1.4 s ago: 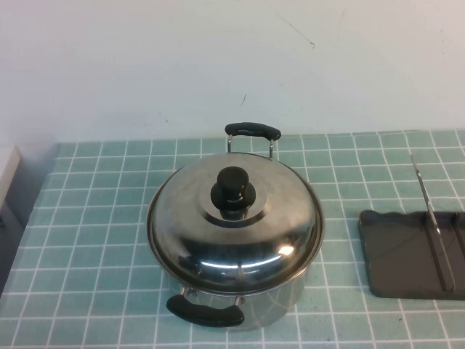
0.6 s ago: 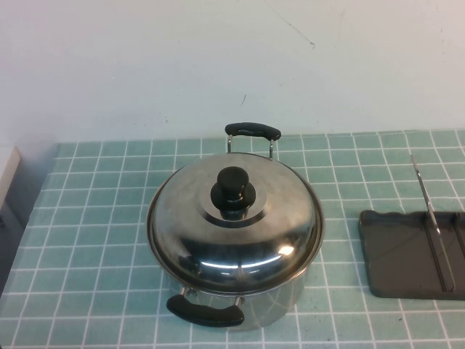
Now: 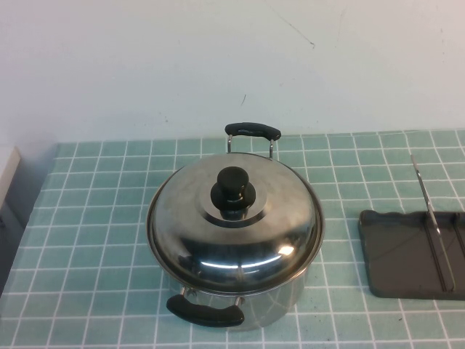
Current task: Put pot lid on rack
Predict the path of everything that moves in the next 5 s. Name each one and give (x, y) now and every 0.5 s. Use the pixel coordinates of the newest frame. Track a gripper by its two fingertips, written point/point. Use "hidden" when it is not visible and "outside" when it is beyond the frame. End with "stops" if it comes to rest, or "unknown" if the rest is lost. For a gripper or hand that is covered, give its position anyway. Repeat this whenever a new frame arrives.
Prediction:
steel pot lid with black knob: (235, 220) (235, 220) (235, 220) (237, 218) (247, 210) (257, 201) (270, 193) (295, 189) (305, 191) (308, 192) (326, 194)
robot's left gripper: outside outside (189, 136)/(238, 160) (233, 149)/(273, 165) (244, 161)/(266, 168) (211, 79)/(234, 76) (235, 103)/(257, 100) (268, 105)/(286, 101) (276, 105)/(295, 104) (277, 105)/(296, 104) (293, 110)/(313, 114)
robot's right gripper: outside outside outside outside outside outside outside outside outside (436, 160)/(440, 173) (392, 128)/(393, 145)

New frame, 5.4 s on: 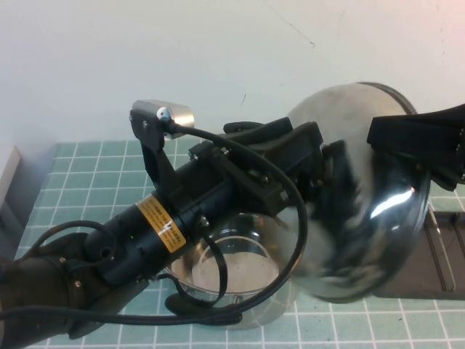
steel pot lid with black knob: (350, 193) (388, 136) (445, 129) (451, 155) (448, 185) (455, 195) (459, 201) stops
robot's left gripper: (298, 126)/(319, 129) (289, 124)/(314, 130) (221, 131)/(222, 131) (227, 159)/(228, 159) (185, 182)/(185, 182) (52, 194)/(52, 194) outside outside stops
robot's right gripper: (379, 133)/(381, 141) (396, 102)/(397, 103) outside (420, 133)/(422, 133) (431, 137)/(445, 137) outside outside outside outside outside outside

